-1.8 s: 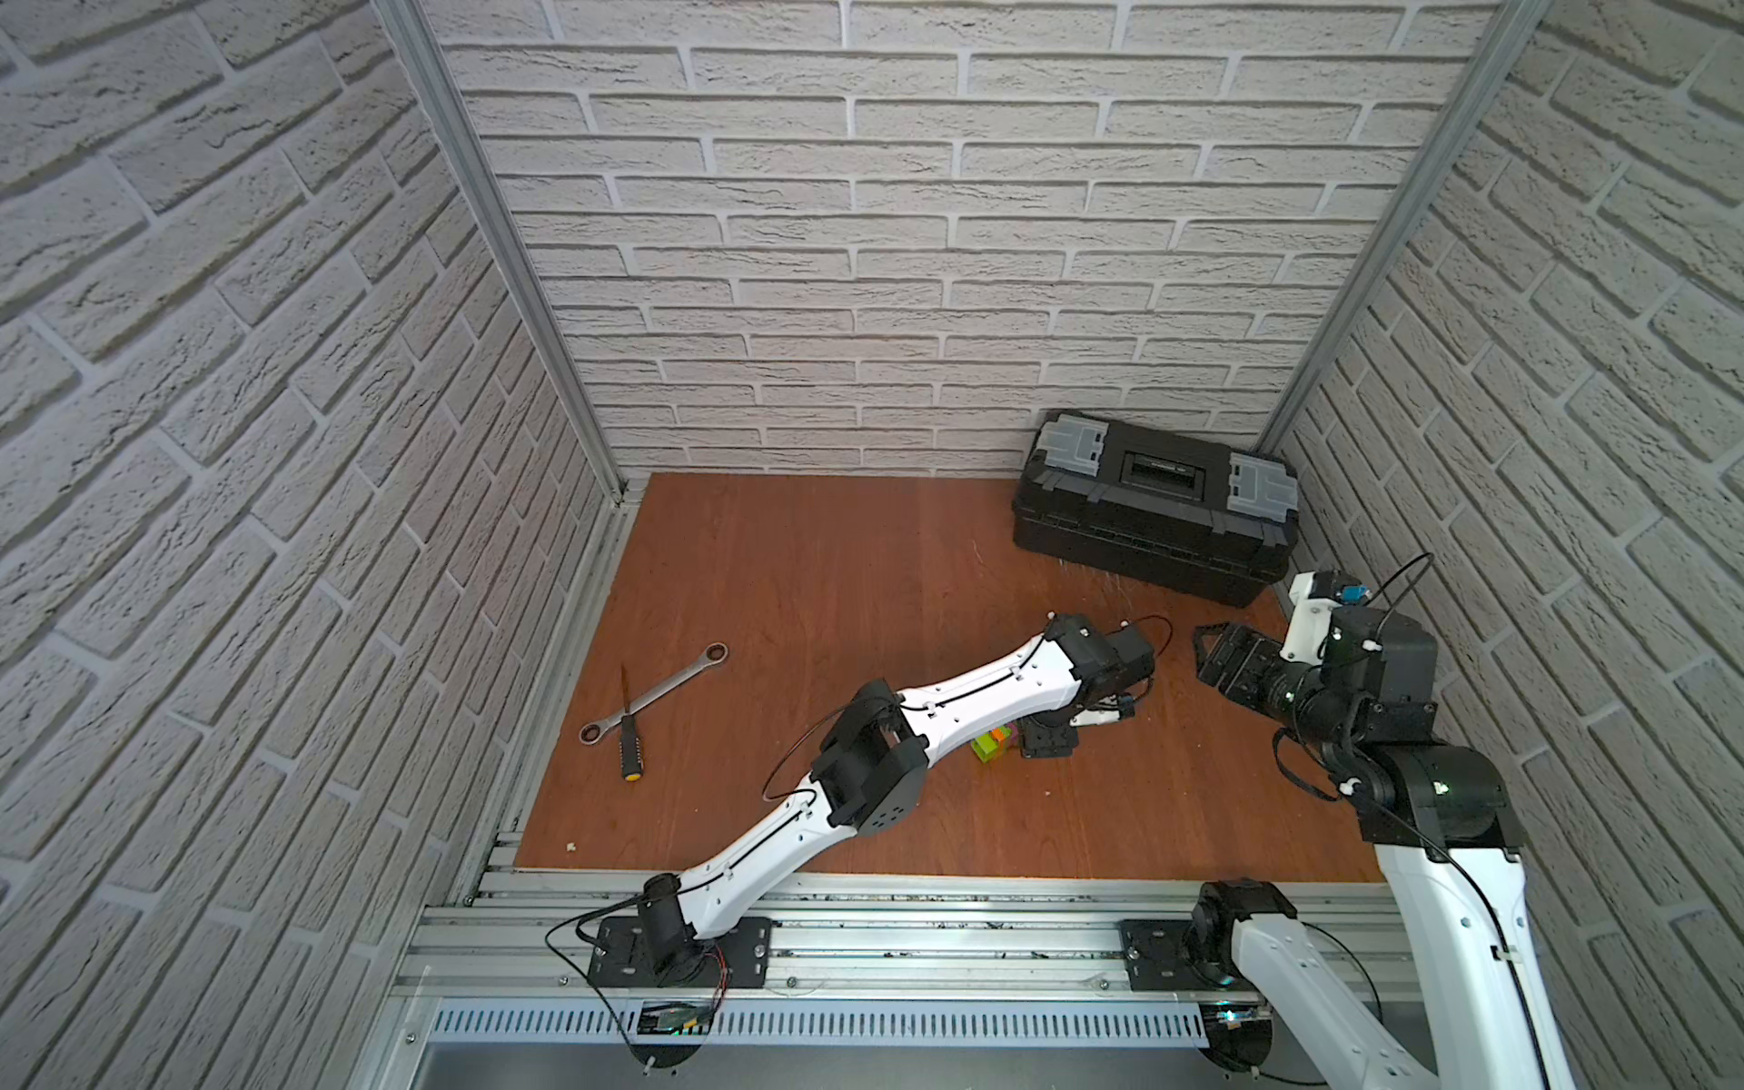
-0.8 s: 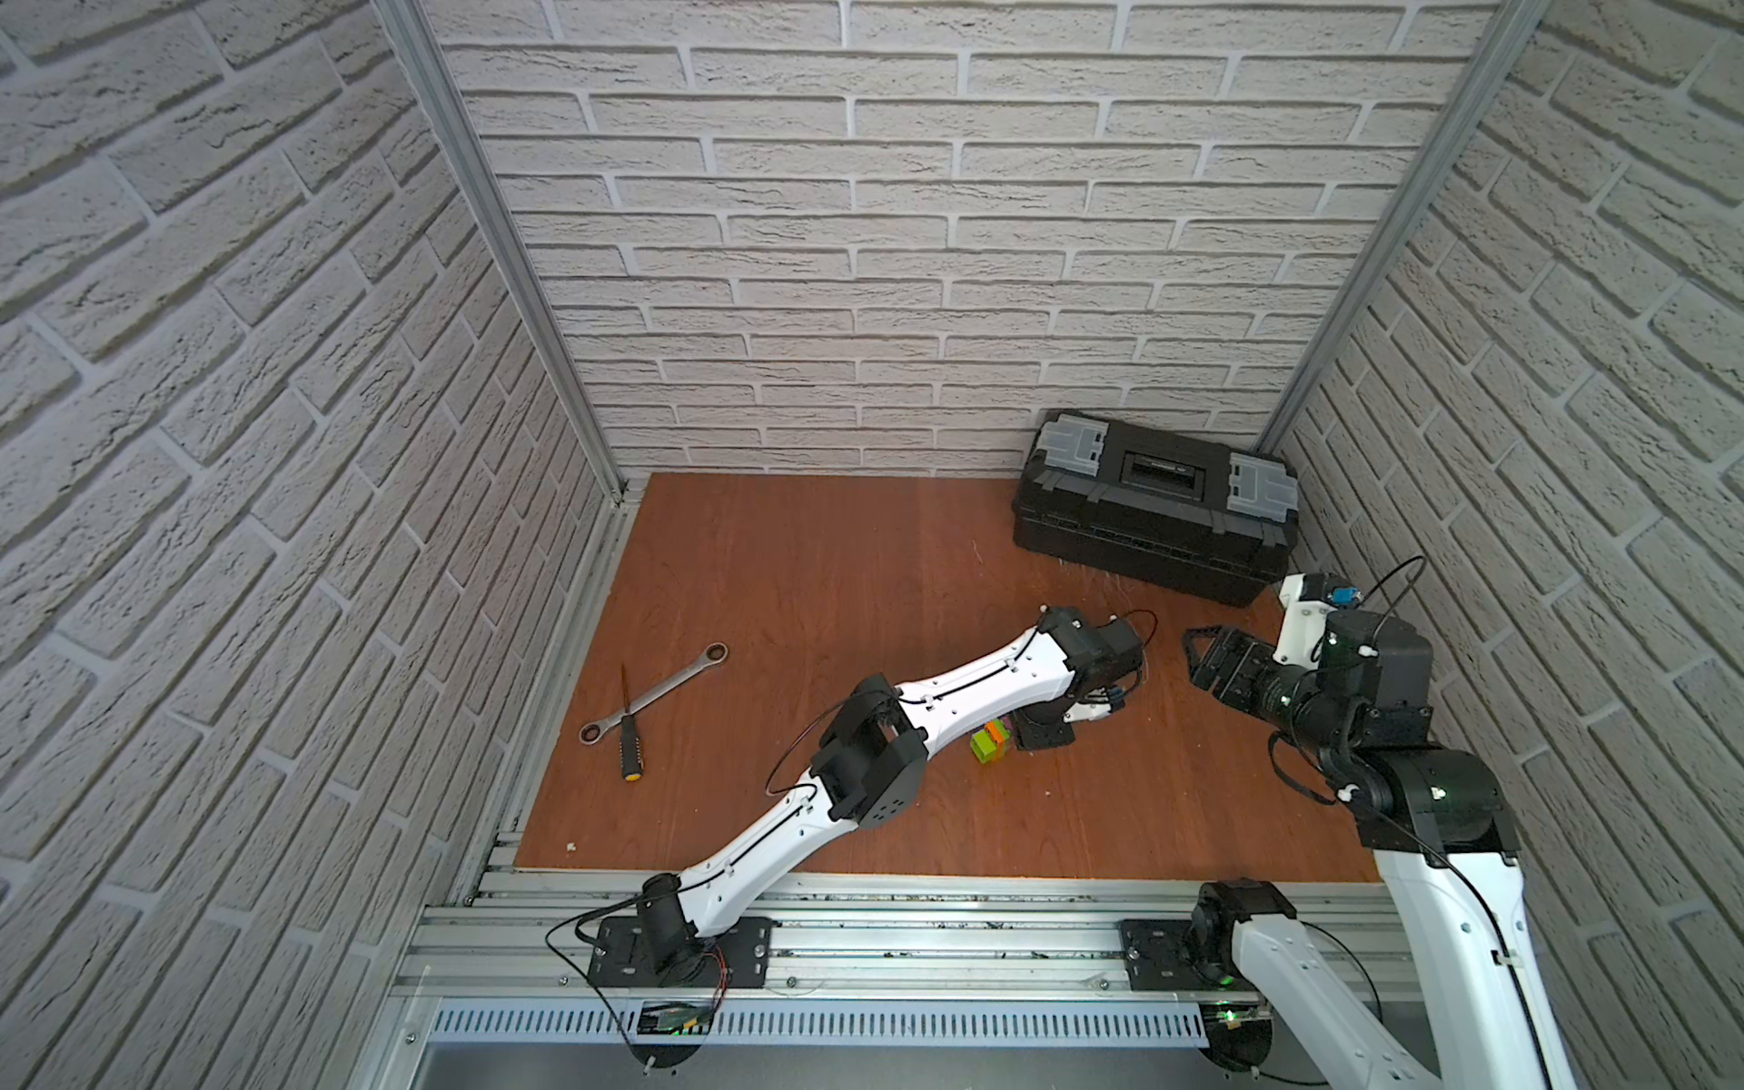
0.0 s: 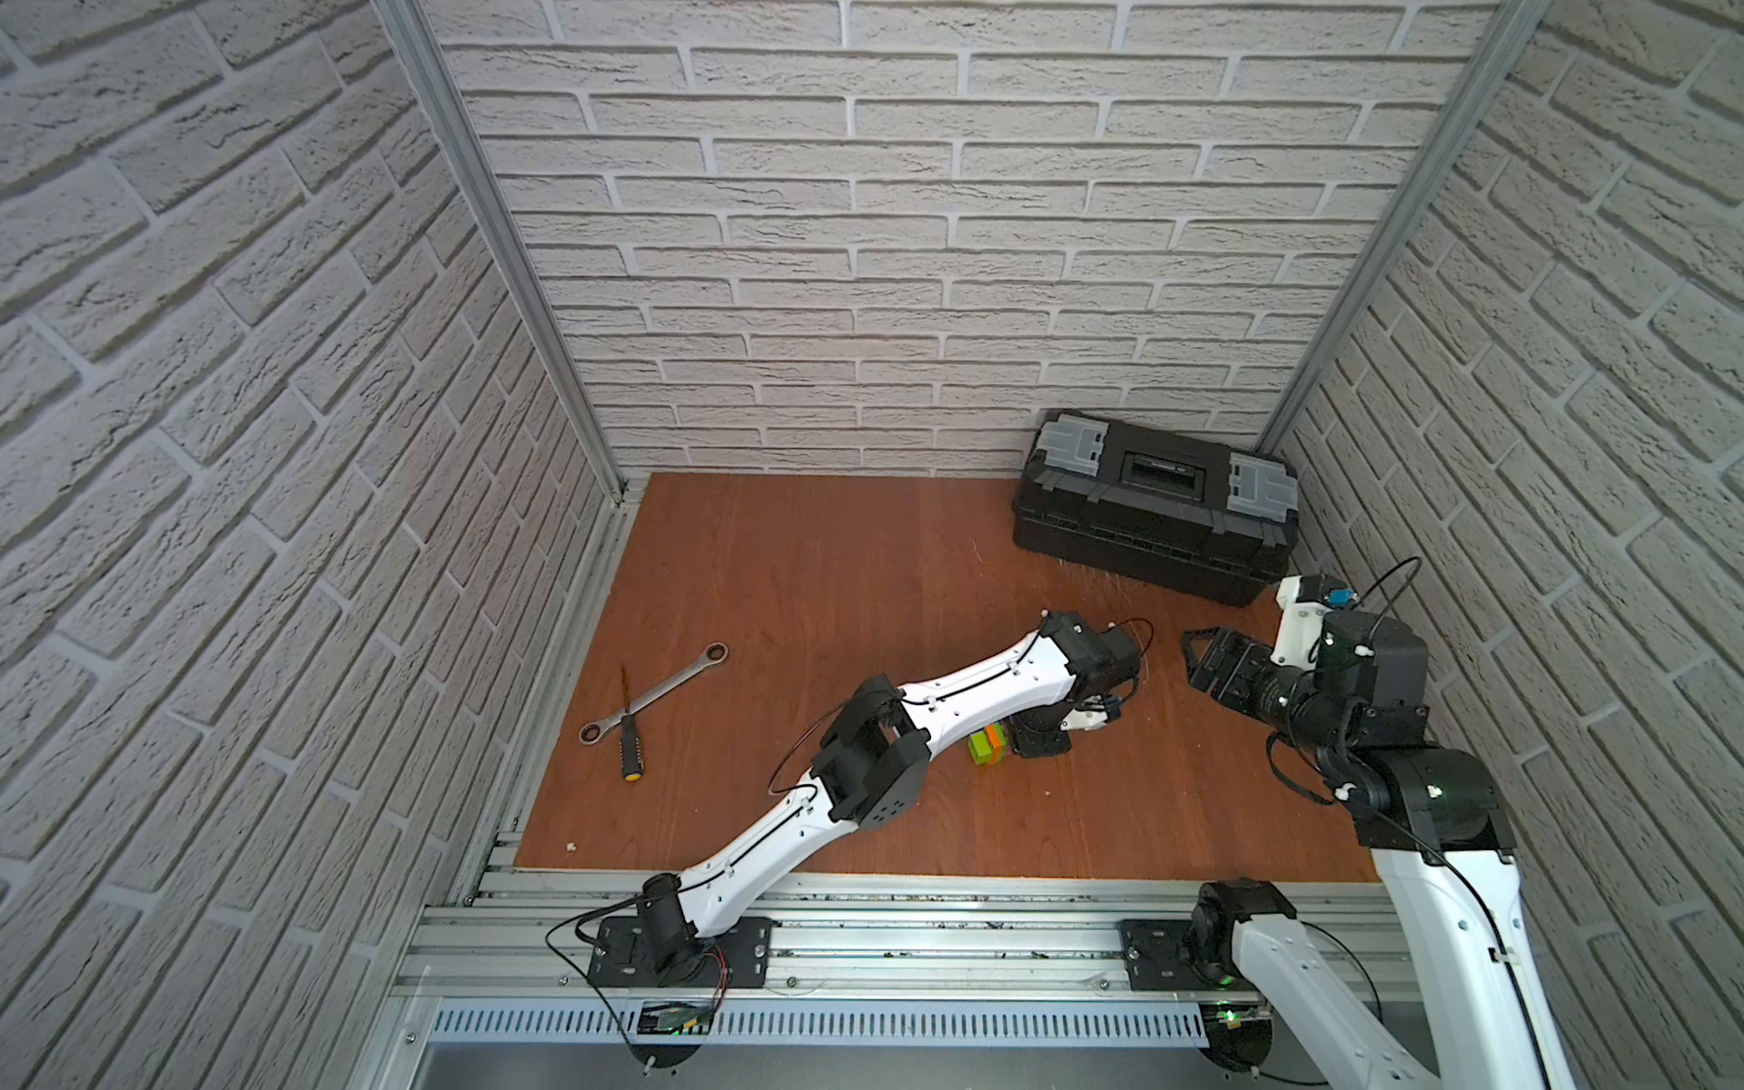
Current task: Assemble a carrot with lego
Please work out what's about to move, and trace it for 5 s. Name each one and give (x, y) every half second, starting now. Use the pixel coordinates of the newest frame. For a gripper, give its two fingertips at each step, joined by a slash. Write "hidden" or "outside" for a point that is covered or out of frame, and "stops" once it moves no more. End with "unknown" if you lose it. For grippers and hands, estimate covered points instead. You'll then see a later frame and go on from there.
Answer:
green, orange and yellow lego assembly: (997, 741) (1015, 718) (987, 671) (970, 700) (992, 711) stops
robot's left gripper: (1016, 732)/(1022, 753) (1029, 715)/(1035, 736) (996, 639)/(1012, 658) (960, 684)/(977, 696) (999, 708)/(1014, 724) (1011, 706)/(1027, 722) (1006, 696)/(1023, 711) (1004, 698)/(1021, 712) (1001, 700)/(1017, 714) (985, 703)/(1019, 735) (970, 700)/(1021, 747)
robot's right gripper: (1183, 636)/(1237, 660) (1182, 636)/(1236, 661) (1201, 606)/(1260, 630) (1176, 611)/(1229, 632) (1152, 626)/(1201, 643) (1143, 630)/(1191, 644) (1139, 628)/(1186, 642) (1136, 628)/(1184, 643) (1138, 630)/(1186, 643) (1138, 634)/(1187, 646) (1119, 634)/(1165, 650)

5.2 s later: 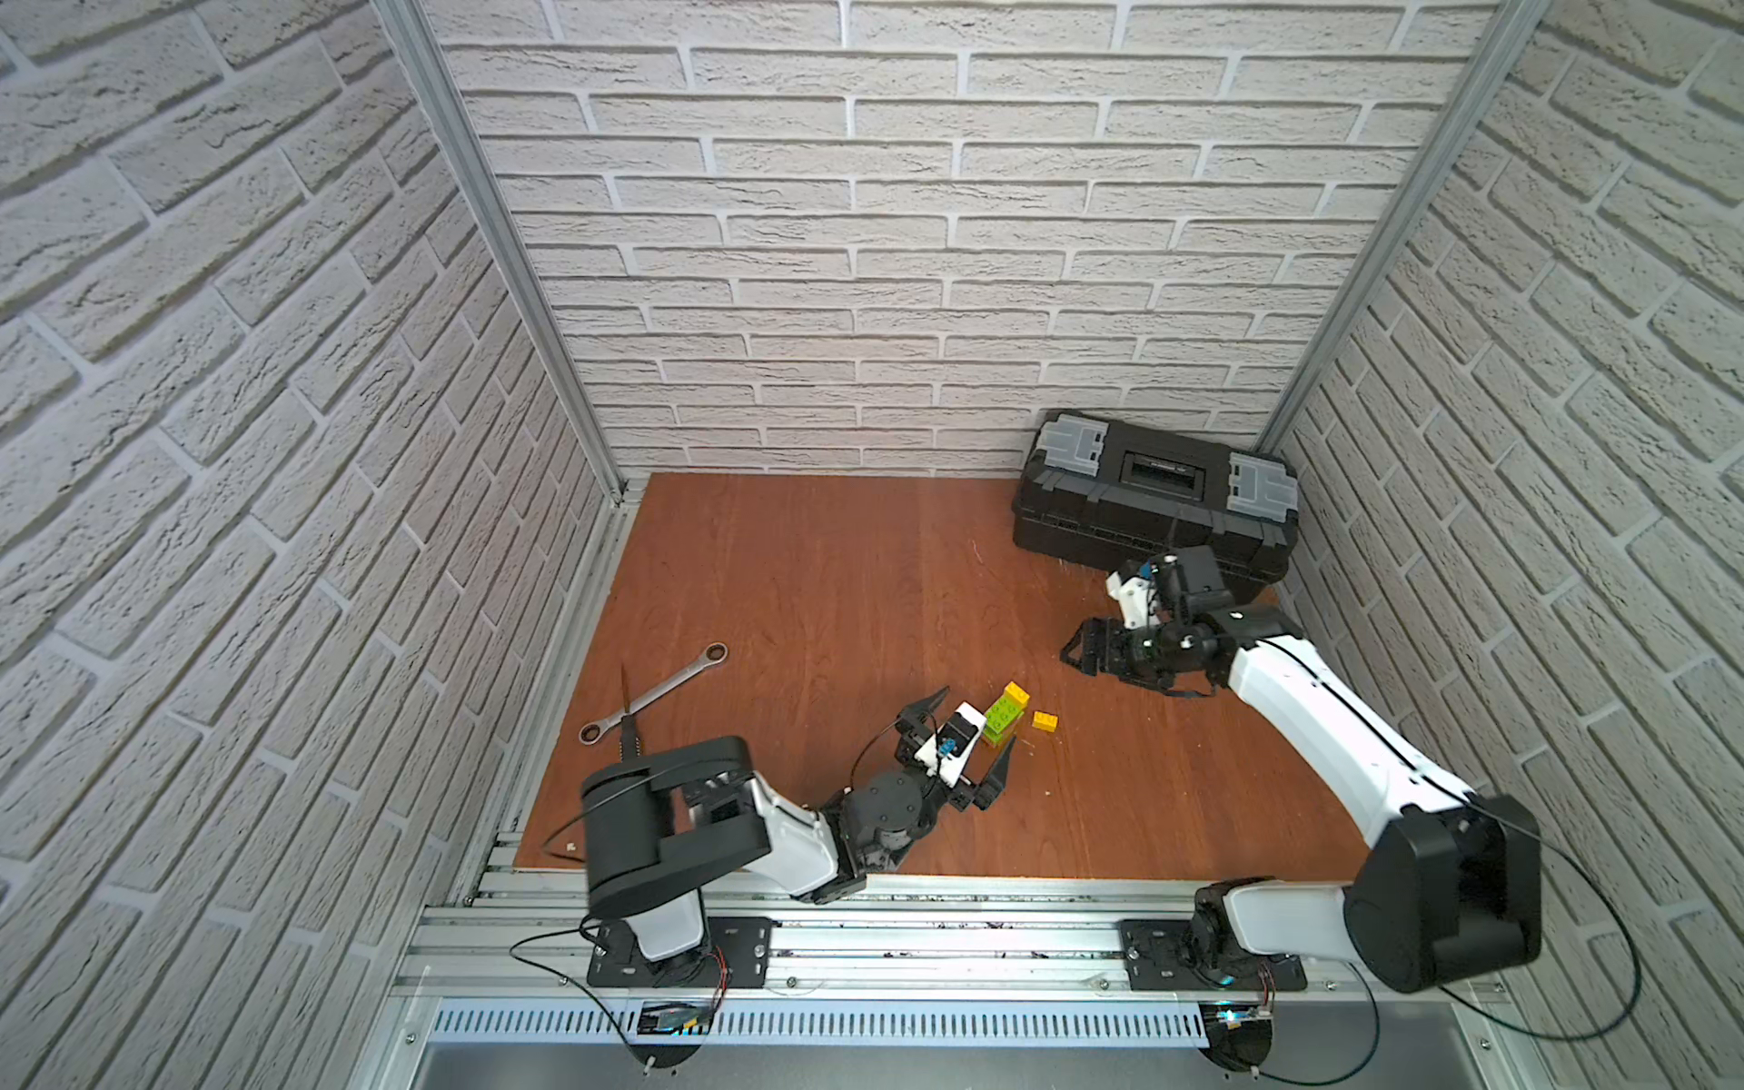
small yellow lego brick: (1044, 722) (1044, 722) (1045, 728) (1050, 753) (1055, 771) (1055, 771) hidden hidden hidden hidden hidden
robot's left gripper: (951, 691)/(1009, 735) (828, 634)/(904, 653) (759, 671)/(825, 666) (767, 679)/(837, 671) (875, 672)/(936, 713) (1039, 705)/(1069, 750) (1072, 767)/(1095, 795) (1055, 767)/(1075, 787) stops
robot's right gripper: (1065, 656)/(1109, 668) (1049, 682)/(1074, 691) (1040, 708)/(1059, 715) (1045, 751)/(1061, 757) (1066, 686)/(1112, 700) (1202, 655)/(1244, 666) (1237, 665)/(1274, 677) (1228, 671)/(1264, 682) stops

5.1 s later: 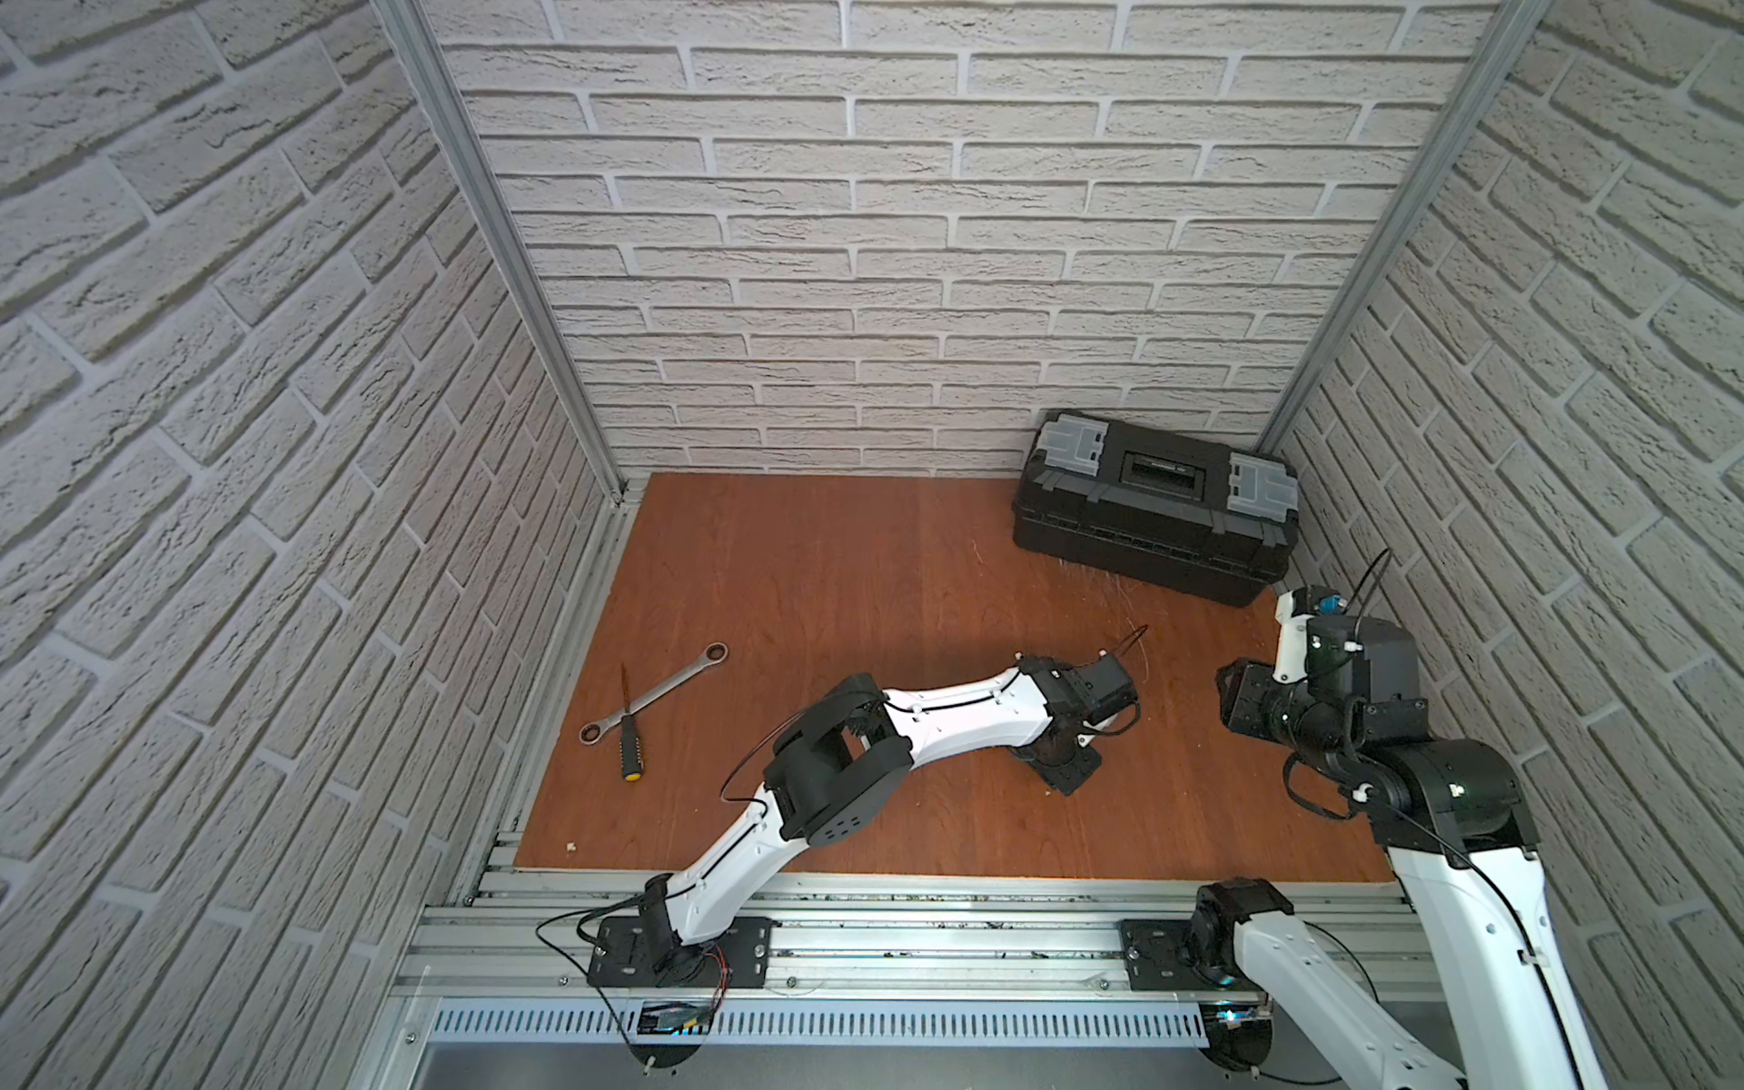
robot's left gripper: (1057, 770)/(1063, 776) (1056, 765)/(1063, 771) (1051, 763)/(1058, 768) (997, 691)/(1006, 695) (916, 702)/(926, 703) (921, 700)/(930, 700) (920, 699)/(930, 699) (912, 694)/(921, 693) (894, 669)/(903, 668) (907, 664)/(915, 663) (944, 663)/(951, 662)
robot's right gripper: (1220, 674)/(1256, 683) (1219, 674)/(1257, 683) (1213, 664)/(1251, 674) (1109, 604)/(1137, 612) (999, 628)/(1021, 634) (990, 677)/(1011, 681) (1009, 704)/(1029, 708) (1036, 652)/(1074, 662) (1037, 653)/(1072, 629) (1031, 719)/(1049, 679) (1032, 724)/(1052, 688)

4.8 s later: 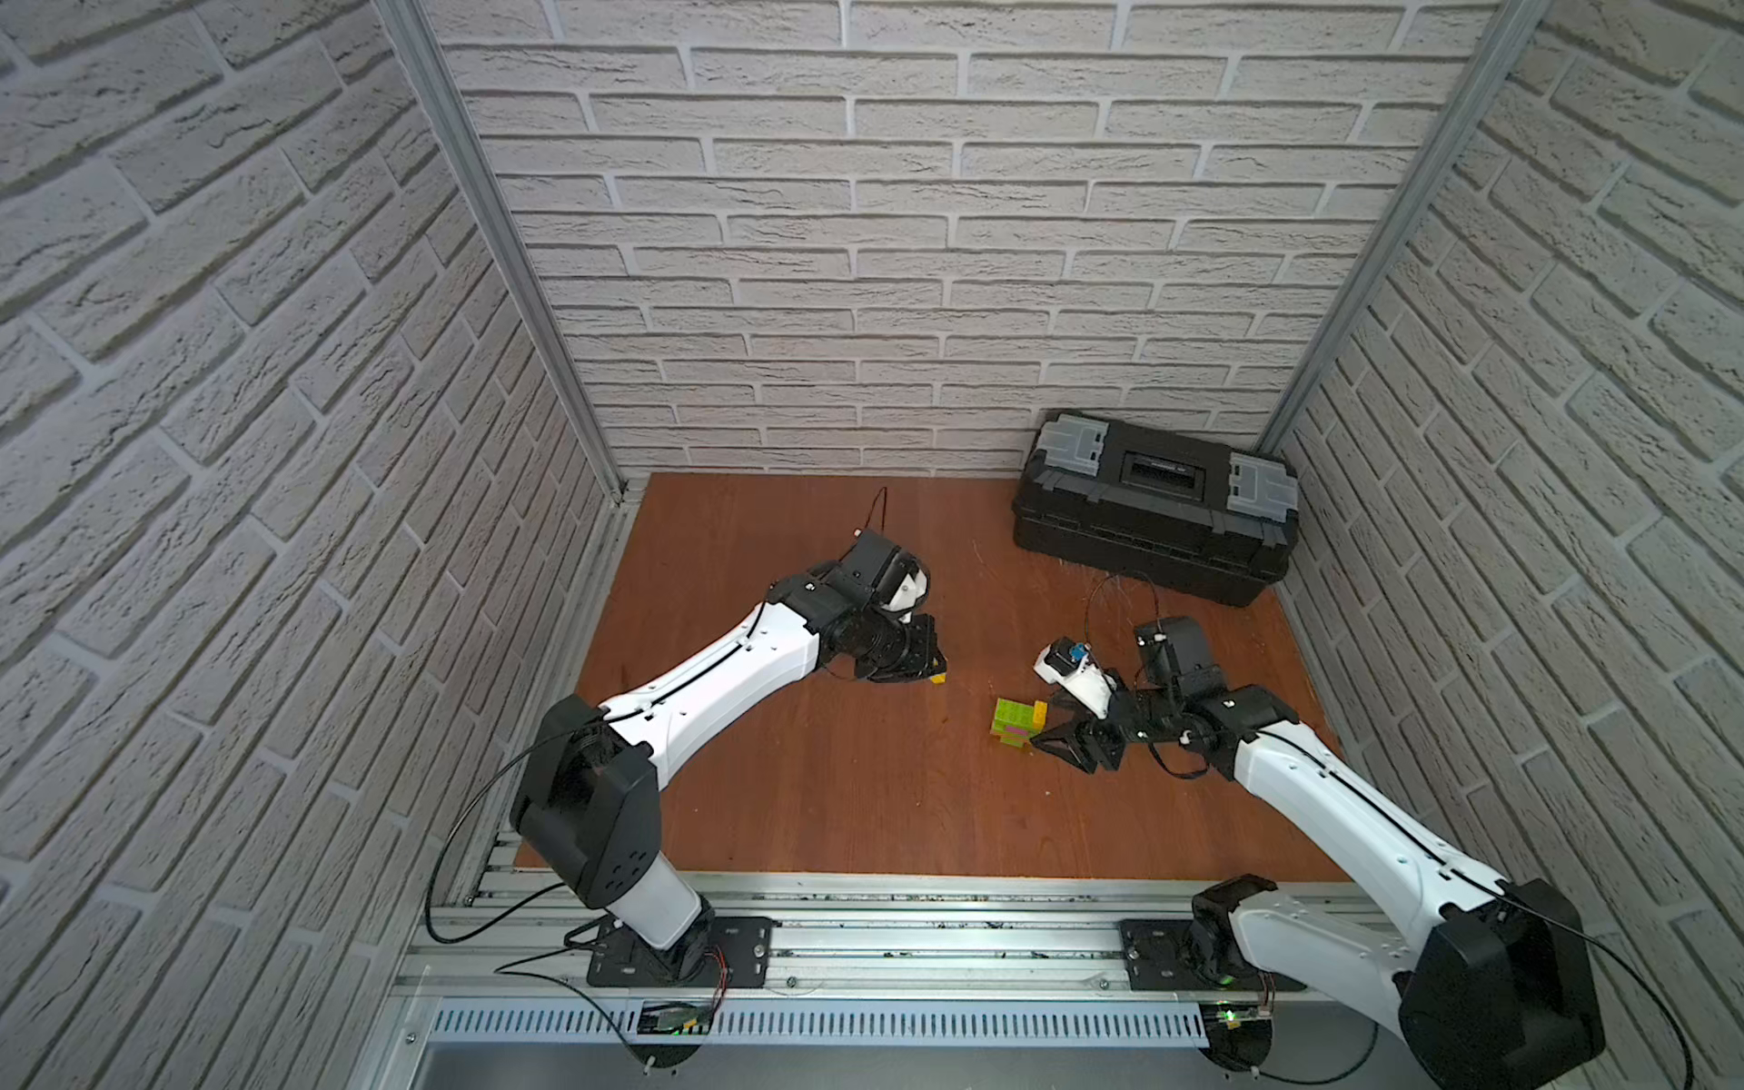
small yellow lego brick: (937, 673) (960, 666) (973, 669) (986, 692) (993, 698) stops
robot's left gripper: (934, 669)/(941, 668) (962, 659)/(969, 657) (971, 668)/(979, 667) (987, 688)/(996, 689) (993, 698)/(1001, 699) stops
robot's right gripper: (1032, 743)/(1048, 705) (1051, 658)/(1088, 642) (1057, 656)/(1094, 669) (1074, 687)/(1107, 710) (1071, 708)/(1108, 741) (1067, 712)/(1101, 747) stops

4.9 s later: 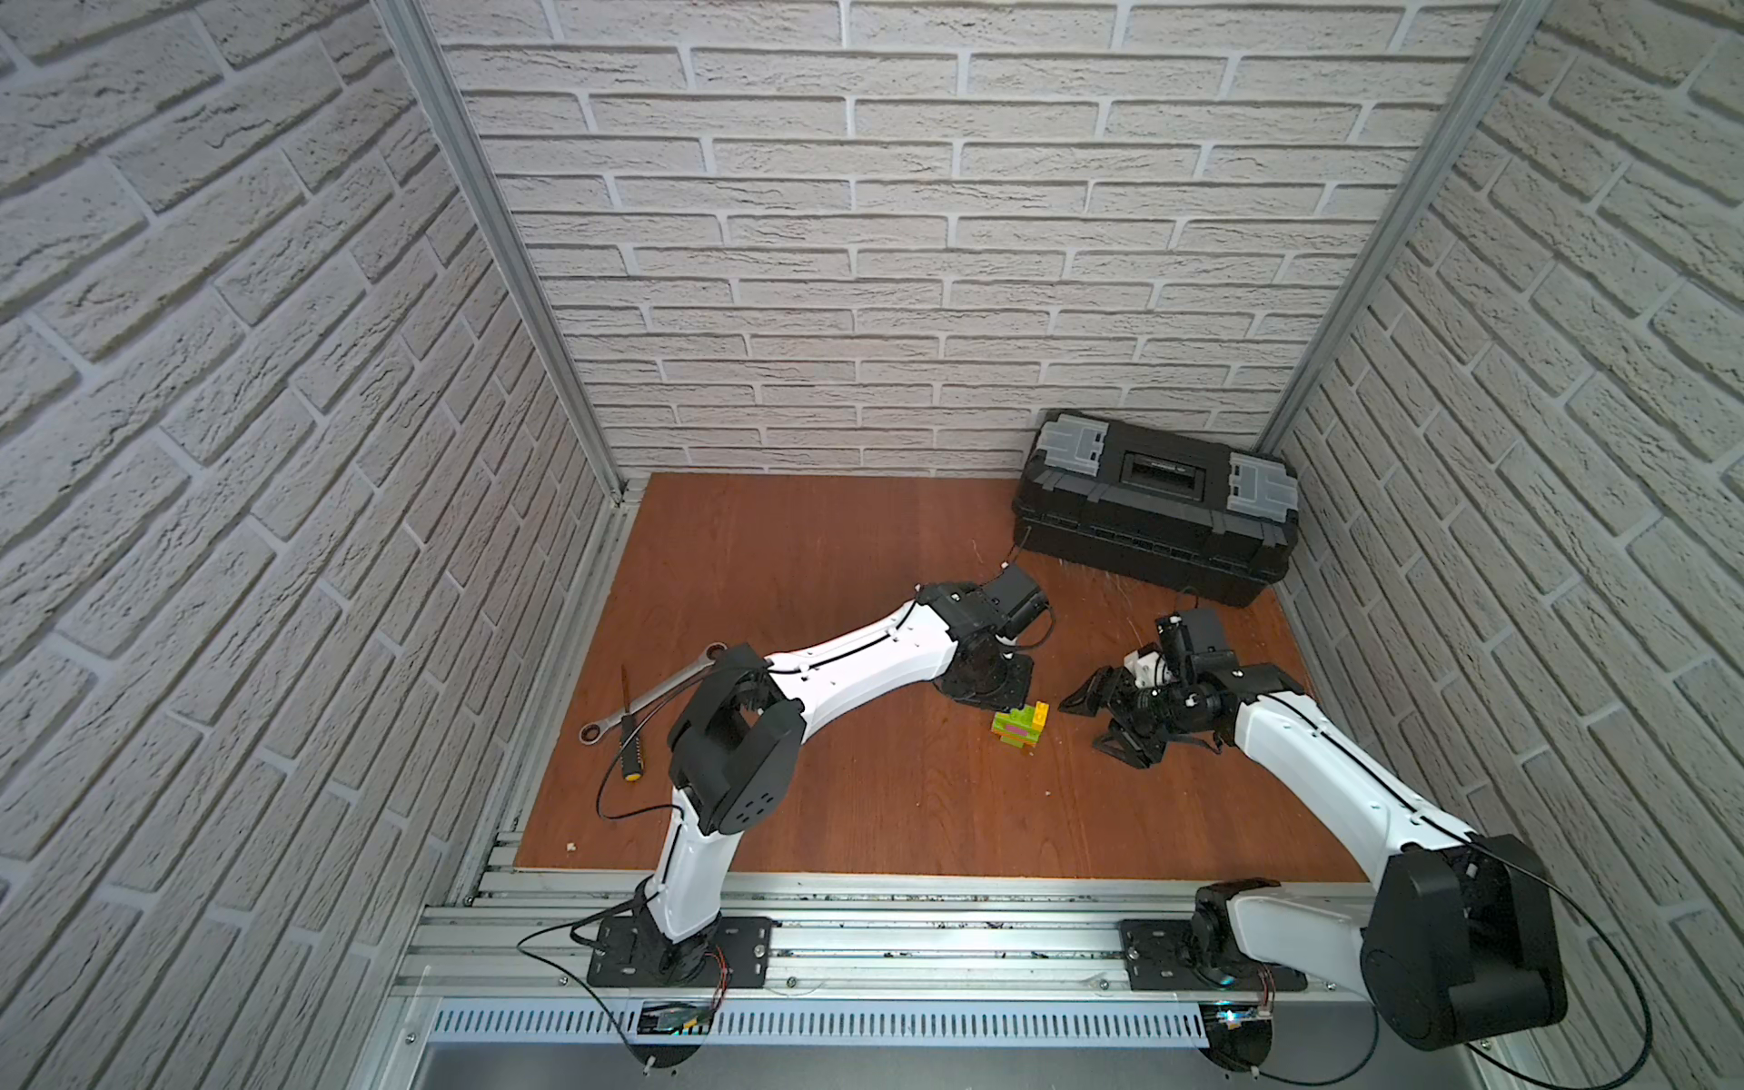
robot's right gripper: (1060, 708)/(1090, 743) (1037, 708)/(1068, 730) (1027, 720)/(1061, 741) (1022, 723)/(1055, 743) (1020, 717)/(1052, 736) stops

